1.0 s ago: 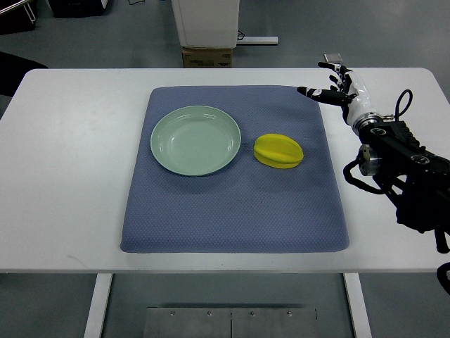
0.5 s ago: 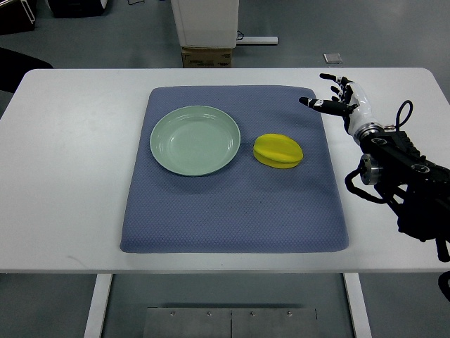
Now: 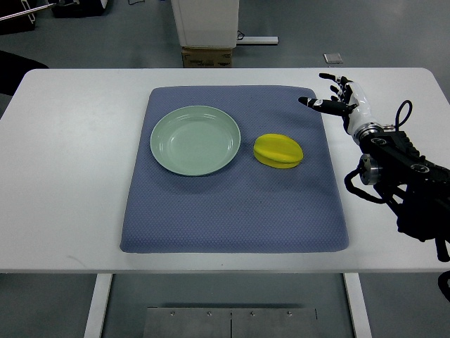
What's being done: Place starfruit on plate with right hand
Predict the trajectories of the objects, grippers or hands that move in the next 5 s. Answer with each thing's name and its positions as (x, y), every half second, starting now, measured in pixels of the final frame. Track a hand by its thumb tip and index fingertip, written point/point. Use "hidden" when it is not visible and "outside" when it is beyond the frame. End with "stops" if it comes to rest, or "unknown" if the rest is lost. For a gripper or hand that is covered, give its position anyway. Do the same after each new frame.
yellow starfruit: (278, 151) (278, 151) (278, 151) (278, 151) (278, 151) (278, 151) (278, 151) (278, 151) (278, 147) (278, 142) (269, 99)
right robot hand: (299, 100)/(319, 75) (303, 91)/(325, 70) (304, 86)/(323, 60) (287, 102)/(297, 66) (270, 133)/(266, 92) (264, 153)/(254, 112) (261, 161)/(252, 121) (263, 168)/(254, 130) (263, 162)/(257, 129) (263, 148)/(260, 124) (254, 106)/(251, 80)

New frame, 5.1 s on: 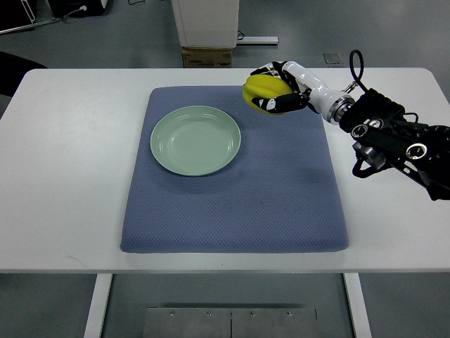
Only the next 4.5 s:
yellow starfruit: (268, 94) (233, 83) (189, 104) (204, 126) (219, 134) (216, 137) (205, 144) stops
right robot hand: (252, 101)/(250, 74) (217, 91)/(213, 64) (173, 112)/(168, 84) (189, 134)/(183, 108) (204, 142)/(200, 118) (206, 142)/(204, 114) (205, 143)/(203, 107) (216, 129)/(217, 93) (260, 97)/(274, 67) (290, 86)/(311, 66)

